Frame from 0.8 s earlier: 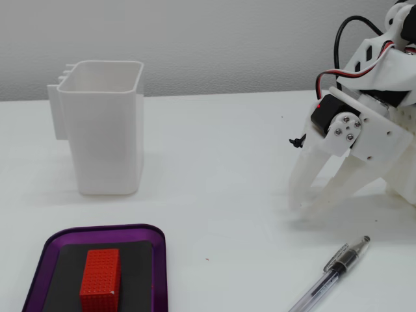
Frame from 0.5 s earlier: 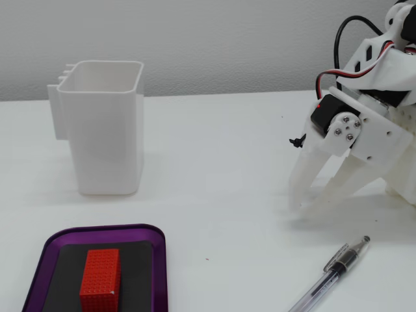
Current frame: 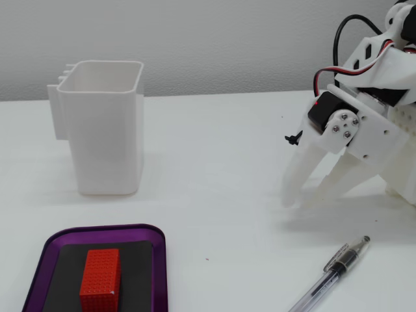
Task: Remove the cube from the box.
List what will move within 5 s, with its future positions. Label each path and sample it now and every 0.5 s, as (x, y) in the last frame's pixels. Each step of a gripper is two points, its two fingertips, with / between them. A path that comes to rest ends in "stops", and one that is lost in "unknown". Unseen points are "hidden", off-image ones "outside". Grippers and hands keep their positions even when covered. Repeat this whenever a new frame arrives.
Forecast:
red block: (100, 282) (100, 282) (100, 282) (100, 282) (122, 281) (147, 188) (186, 136) (242, 207) (252, 225) stops
white robot gripper: (287, 205)/(302, 209) (231, 109)/(262, 136) (115, 193)/(183, 210) (49, 269)/(136, 276) (101, 289)/(144, 290) (123, 197)/(169, 200) (160, 146)/(207, 149) (217, 211)/(259, 210) (215, 218)/(271, 220) (218, 206)/(284, 217) (241, 193)/(303, 218)

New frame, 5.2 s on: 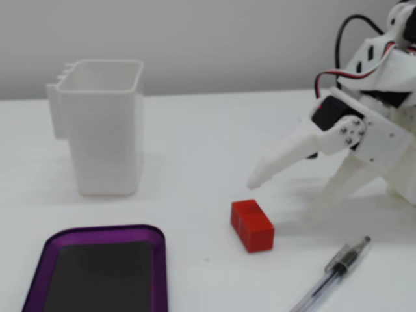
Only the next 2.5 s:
white robot gripper: (250, 187)/(311, 218) (289, 206)/(307, 218) (297, 209)/(306, 218) stops

